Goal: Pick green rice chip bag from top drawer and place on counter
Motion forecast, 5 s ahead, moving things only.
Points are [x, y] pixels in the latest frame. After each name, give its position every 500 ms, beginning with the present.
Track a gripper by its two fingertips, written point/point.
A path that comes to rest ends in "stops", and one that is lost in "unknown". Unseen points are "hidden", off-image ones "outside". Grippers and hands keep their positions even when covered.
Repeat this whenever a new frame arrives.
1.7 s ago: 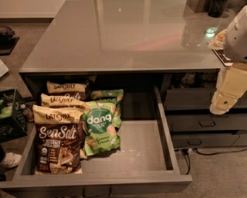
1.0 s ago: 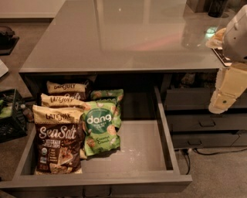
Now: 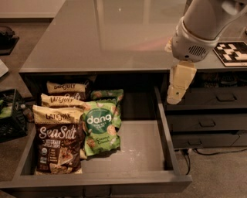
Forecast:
robot gripper with yellow fingers: [172, 102]/[166, 49] [162, 113]/[155, 60] [152, 124]/[143, 70] [142, 128]/[132, 74] [138, 135]/[127, 82] [138, 142]/[126, 88] [137, 139]/[128, 89] [136, 133]/[129, 88] [135, 130]/[128, 87] [134, 126]/[126, 86] [132, 120]/[123, 84]

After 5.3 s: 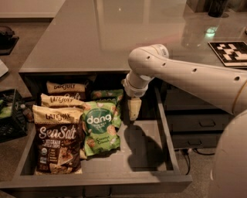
green dang rice chip bag: [101, 128] [101, 128] [101, 128] [101, 128] [100, 128] [99, 129] [98, 134] [100, 131] [103, 128] [107, 125] [112, 121]
robot gripper with yellow fingers: [133, 119]/[123, 83] [128, 128]/[117, 89] [125, 137]/[113, 97] [119, 137]/[108, 97] [118, 134]/[109, 97] [117, 129]/[110, 100] [116, 125]/[111, 108] [117, 119]/[113, 106] [117, 114]/[114, 105] [119, 109]/[117, 103] [125, 106]/[122, 99]

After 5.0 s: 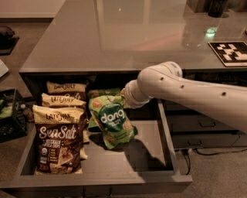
green dang rice chip bag: [112, 121] [114, 123] [114, 124] [112, 135] [114, 140] [117, 140] [116, 134] [107, 119] [101, 110] [95, 97] [85, 74]
robot gripper with yellow fingers: [125, 106]/[122, 99] [126, 108]/[123, 102] [126, 111]/[123, 104] [125, 120]/[122, 113] [128, 123]/[126, 115] [132, 121]/[130, 113] [131, 116]/[129, 107] [122, 102]/[120, 94] [117, 94]/[115, 86] [110, 80]/[109, 73] [97, 53]/[95, 46]

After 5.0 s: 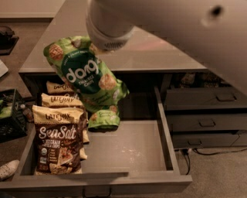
green dang rice chip bag: [85, 74] [73, 70] [75, 61] [77, 52] [79, 48] [84, 37] [89, 24] [90, 29] [91, 33] [91, 32] [89, 33]
robot gripper with yellow fingers: [97, 53]/[95, 46] [86, 48]/[84, 42] [87, 39]/[85, 33] [88, 30]/[87, 24] [91, 27]/[89, 21] [97, 17]/[95, 12] [102, 7]/[100, 2] [103, 12]/[101, 6] [104, 16]/[103, 10] [105, 16]/[103, 10] [105, 20]/[102, 7]

